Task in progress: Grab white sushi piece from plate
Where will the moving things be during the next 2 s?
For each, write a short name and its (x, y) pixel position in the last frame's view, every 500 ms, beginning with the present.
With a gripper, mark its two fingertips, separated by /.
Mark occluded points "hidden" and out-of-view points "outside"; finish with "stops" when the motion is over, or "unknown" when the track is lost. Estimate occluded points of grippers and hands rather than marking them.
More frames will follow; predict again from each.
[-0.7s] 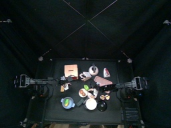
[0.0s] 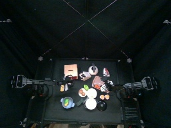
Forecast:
right gripper: (100, 87)/(107, 81) (102, 87)/(110, 82) (104, 87)/(112, 84) stops

